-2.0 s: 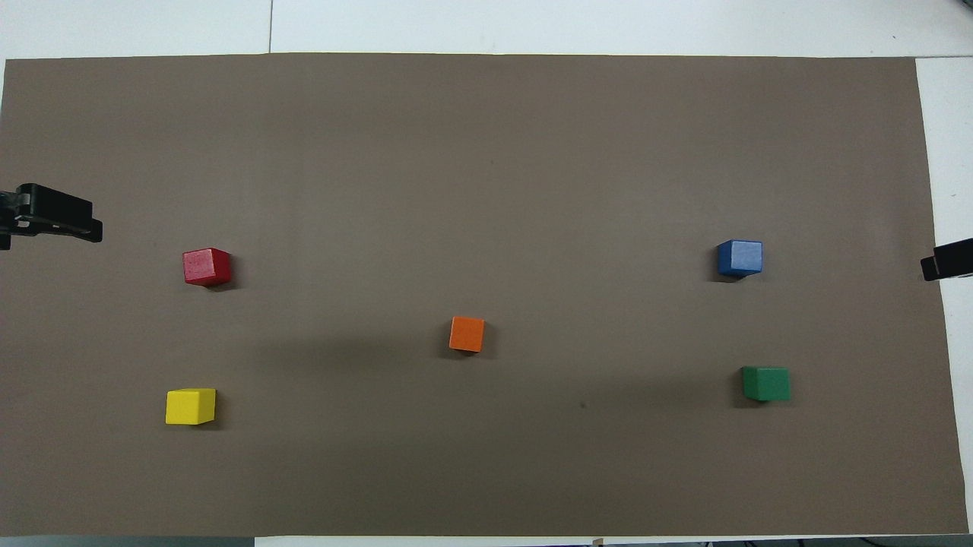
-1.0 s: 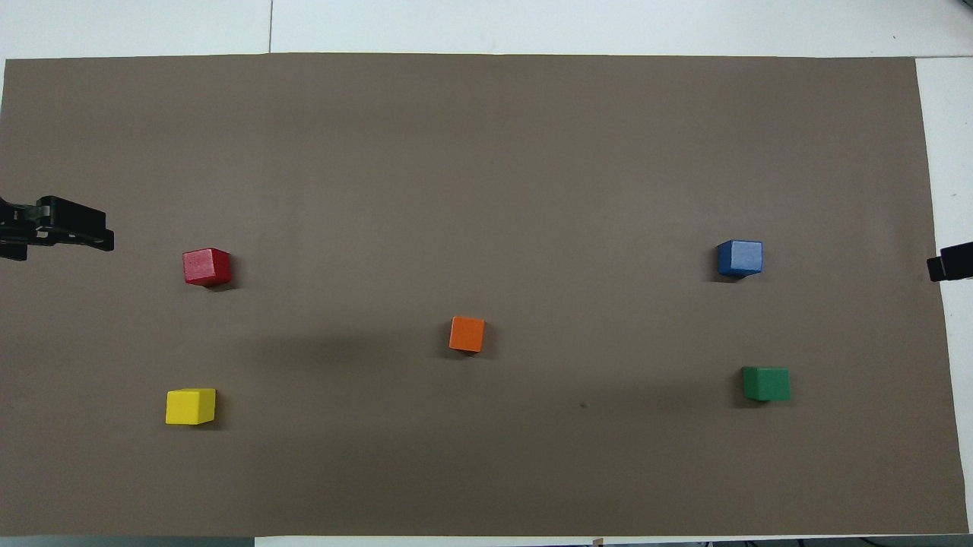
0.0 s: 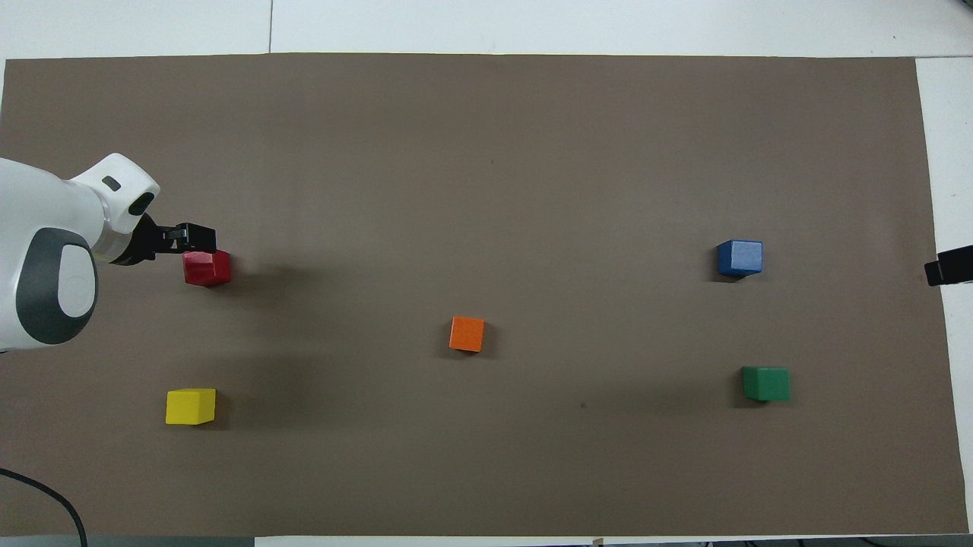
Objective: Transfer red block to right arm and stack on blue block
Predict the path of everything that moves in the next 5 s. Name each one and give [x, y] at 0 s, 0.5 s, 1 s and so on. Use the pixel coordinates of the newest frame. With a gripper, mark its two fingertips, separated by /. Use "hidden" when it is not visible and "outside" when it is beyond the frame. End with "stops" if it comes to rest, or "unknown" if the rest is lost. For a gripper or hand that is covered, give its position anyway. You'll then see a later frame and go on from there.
red block: [207, 267] [207, 267] [206, 268] [192, 270] [198, 277] [267, 292] [333, 298] [370, 295] [415, 329] [434, 333] [458, 338]
robot's left gripper: [210, 244]/[153, 251] [219, 253]/[165, 259] [224, 258]/[189, 262] [209, 255]/[178, 266] [208, 239]/[182, 270] [284, 269]/[266, 318] [337, 273]/[326, 324] [370, 271]/[369, 320] [404, 304]/[414, 352] [427, 307]/[438, 354] [460, 312]/[472, 359]
robot's right gripper: outside/[937, 274] outside/[911, 300] [942, 316]/[872, 321] [885, 320]/[834, 327] [812, 340]/[782, 352] [745, 346]/[732, 362] [695, 362]/[697, 381] [640, 366]/[653, 382] [593, 353]/[618, 367] [549, 356]/[582, 371] [535, 354]/[576, 368]

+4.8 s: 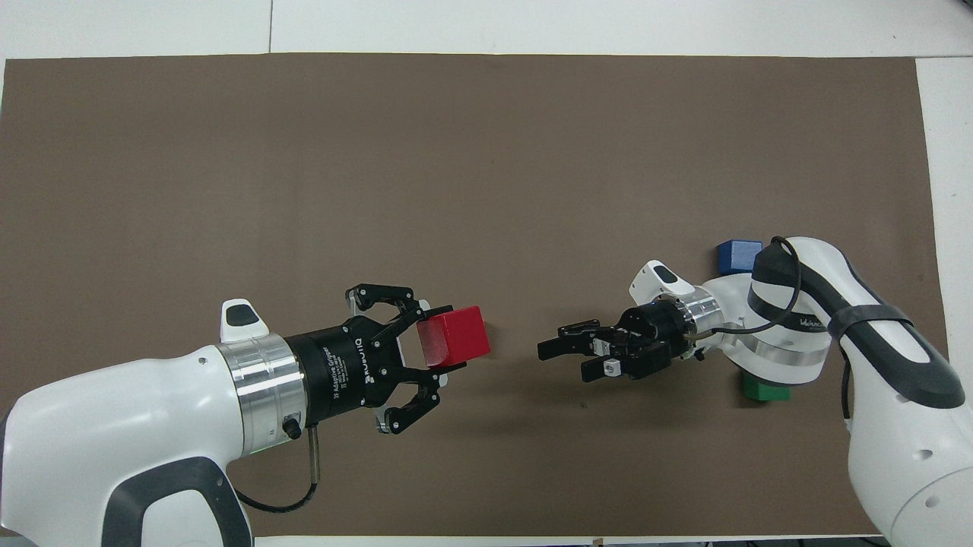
red block: [453, 336] [468, 342] [483, 346] [497, 343] [502, 338] [502, 336] [500, 336] [509, 335] [518, 334] [546, 333] [606, 341]
robot's left gripper: [447, 311]/[459, 357] [469, 317]/[481, 363] [474, 319]/[486, 365] [494, 316]/[504, 362] [496, 312]/[507, 356] [498, 309]/[508, 354] [484, 289]/[503, 367] [424, 258]/[438, 335] [295, 223]/[302, 296] [216, 229]/[203, 297] [189, 234]/[152, 292]
robot's right gripper: [542, 352]/[583, 371] [516, 338]/[564, 343] [503, 328]/[554, 332] [476, 327]/[522, 330] [478, 326]/[508, 327] [479, 323]/[509, 325] [479, 323]/[508, 324] [478, 321]/[505, 322] [501, 321]/[521, 323] [528, 320]/[542, 323] [597, 326]/[604, 332]

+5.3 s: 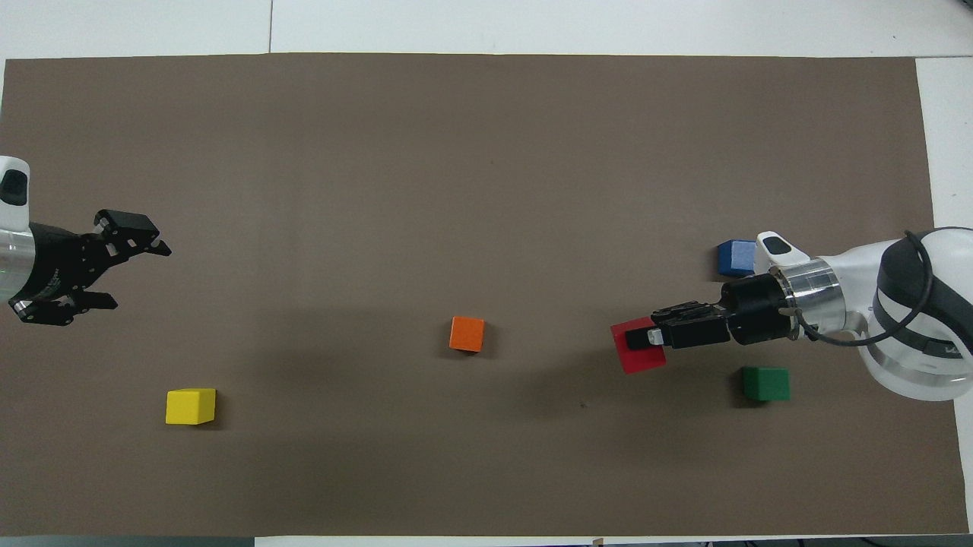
red block: [638, 345] [688, 325] [733, 306] [773, 281] [779, 267] [774, 260] [768, 254] [759, 252] stops
robot's left gripper: [161, 248]/[111, 297] [129, 252]/[58, 281] [127, 261]/[51, 282] [163, 274]/[85, 288] [147, 271]/[69, 289] stops
robot's right gripper: [623, 332]/[627, 340] [681, 310]/[674, 322] [734, 290]/[717, 304] [783, 262]/[756, 276] [787, 253]/[755, 260] [785, 252]/[752, 252] [781, 243]/[748, 244] [771, 241]/[738, 242] [772, 243]/[738, 242] [784, 250]/[729, 249] [819, 232]/[757, 232]

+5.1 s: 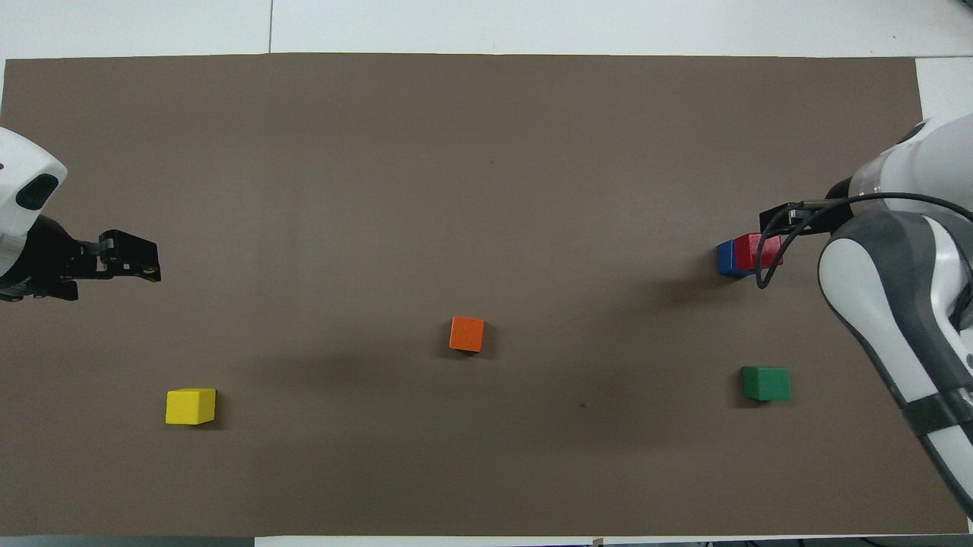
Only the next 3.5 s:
robot's left gripper: [153, 272]/[74, 290] [148, 267]/[68, 286] [143, 265]/[62, 281] [135, 265]/[54, 280] [132, 266]/[51, 281] stops
robot's right gripper: [831, 230]/[767, 230] [921, 222]/[840, 222] outside/[923, 267] outside/[940, 258] outside/[945, 257] outside/[952, 256] stops

